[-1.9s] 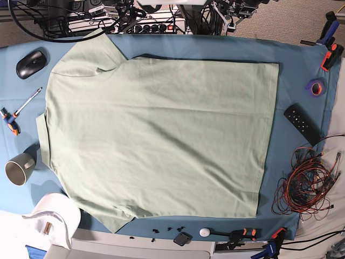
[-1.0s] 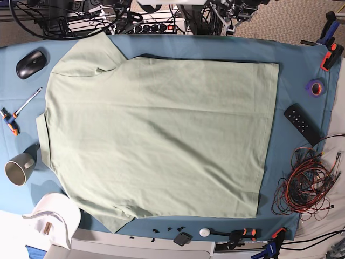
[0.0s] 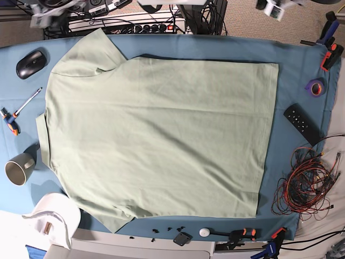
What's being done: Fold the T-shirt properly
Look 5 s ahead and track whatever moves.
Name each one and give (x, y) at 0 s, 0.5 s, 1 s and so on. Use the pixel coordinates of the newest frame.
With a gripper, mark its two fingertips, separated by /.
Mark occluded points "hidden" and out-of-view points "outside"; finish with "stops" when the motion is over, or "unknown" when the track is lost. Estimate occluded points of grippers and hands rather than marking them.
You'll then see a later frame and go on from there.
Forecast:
robot's left gripper: (258, 10)/(258, 10) (252, 16)/(252, 15) (253, 26)/(253, 26) (255, 29)/(252, 27) (258, 35)/(250, 30) (258, 35)/(250, 30) (258, 36)/(250, 30) (284, 72)/(271, 67) (274, 72)/(263, 69) (265, 70)/(265, 70) (266, 69)/(265, 69)
robot's right gripper: (59, 25)/(59, 25) (26, 35)/(26, 34) (39, 53)/(39, 53) (85, 62)/(83, 59) (80, 55)/(77, 51) (67, 49)/(64, 45) (93, 59)/(90, 56) (94, 56)/(94, 55) (94, 56)/(94, 55) (101, 55)/(101, 55) (102, 51)/(101, 51)

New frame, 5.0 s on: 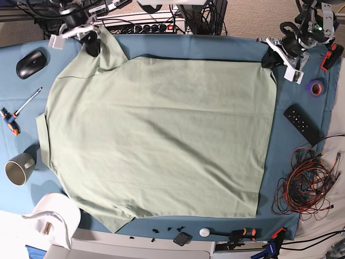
light green T-shirt: (156, 134) (156, 126) (158, 114) (158, 107) (157, 101) (157, 98) (157, 98) (157, 106) (157, 119) (157, 123) (156, 125)
robot's left gripper: (266, 69)/(265, 69) (268, 56)/(267, 55) (279, 46)/(278, 45) (278, 33)/(277, 33) (276, 21)/(275, 21) (275, 14)/(274, 13) (274, 13)/(273, 13) (272, 38)/(271, 37) (281, 84)/(280, 84) (286, 98)/(285, 98) (272, 98)/(271, 98)
robot's right gripper: (102, 51)/(101, 51) (93, 32)/(93, 32) (92, 17)/(91, 17) (76, 11)/(76, 11) (76, 11)/(76, 11) (77, 4)/(77, 4) (78, 4)/(77, 4) (77, 31)/(76, 31) (84, 81)/(83, 81) (79, 95)/(78, 95) (82, 92)/(82, 91)

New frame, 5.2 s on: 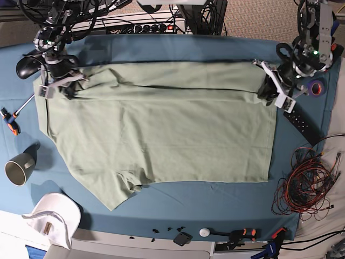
robot's left gripper: (262, 101)/(261, 100) (264, 104)/(263, 104) (271, 104)/(257, 97) (271, 86)/(257, 79) (277, 86)/(263, 79) (277, 84)/(263, 77) (277, 77)/(263, 71) (280, 77)/(266, 71) (298, 78)/(283, 73) (290, 76)/(276, 73) (284, 75)/(275, 73)
robot's right gripper: (74, 91)/(73, 91) (68, 90)/(68, 90) (81, 95)/(74, 93) (81, 95)/(74, 93) (54, 75)/(45, 71) (66, 63)/(59, 56) (66, 73)/(61, 66) (69, 70)/(69, 69) stops

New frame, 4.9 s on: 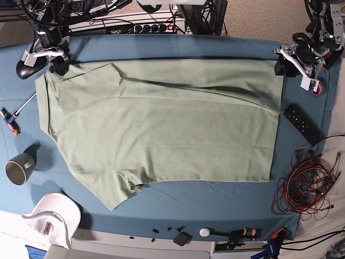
light green T-shirt: (158, 124) (158, 124) (158, 123) (159, 119) (164, 112) stops
robot's left gripper: (287, 76)/(277, 74) (280, 73)/(278, 73) (280, 72)/(279, 72) (282, 67)/(281, 67) (290, 62)/(289, 62) (290, 60)/(289, 59) (293, 60)/(285, 58) (296, 61)/(286, 59) (304, 64)/(294, 61) (303, 112)/(290, 106) (289, 156)/(279, 152)
robot's right gripper: (70, 70)/(69, 69) (70, 70)/(69, 69) (72, 65)/(72, 64) (72, 57)/(71, 57) (73, 50)/(72, 50) (71, 48)/(71, 48) (73, 49)/(70, 48) (74, 46)/(68, 44) (73, 34)/(66, 33) (38, 87)/(27, 87) (69, 119)/(58, 119)

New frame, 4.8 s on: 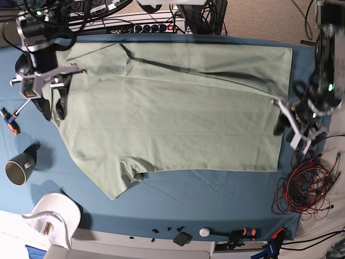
robot's left gripper: (287, 142)/(276, 136) (288, 172)/(278, 171) (279, 166)/(269, 166) (280, 163)/(270, 163) (267, 165)/(258, 164) (269, 168)/(260, 167) (265, 171)/(264, 171) stops
robot's right gripper: (66, 112)/(54, 113) (68, 136)/(60, 134) (84, 160)/(77, 156) (95, 161)/(87, 159) (93, 158)/(84, 157) (86, 157)/(77, 155) (87, 152)/(78, 151) (77, 148)/(65, 147) (69, 147)/(57, 144) (71, 146)/(60, 142) (80, 148)/(76, 147)

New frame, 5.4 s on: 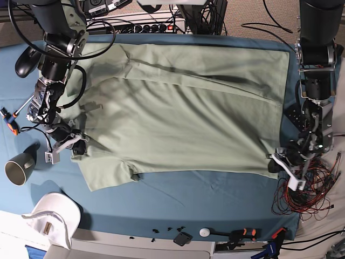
light green T-shirt: (161, 111) (164, 111) (165, 107) (166, 96) (167, 86) stops
robot's left gripper: (272, 174)/(272, 174) (273, 174)/(273, 174) (275, 156)/(275, 156) (283, 144)/(283, 144) (281, 127)/(281, 127) (282, 116)/(278, 116) (282, 117)/(278, 117) (305, 144)/(300, 143) stops
robot's right gripper: (86, 148)/(86, 148) (86, 152)/(85, 152) (83, 147)/(82, 148) (75, 115)/(74, 116) (57, 109)/(56, 109) (64, 99)/(56, 98) (61, 110)/(53, 109) (60, 132)/(52, 130) (101, 133)/(94, 132) (67, 141)/(60, 137) (79, 130)/(70, 128)

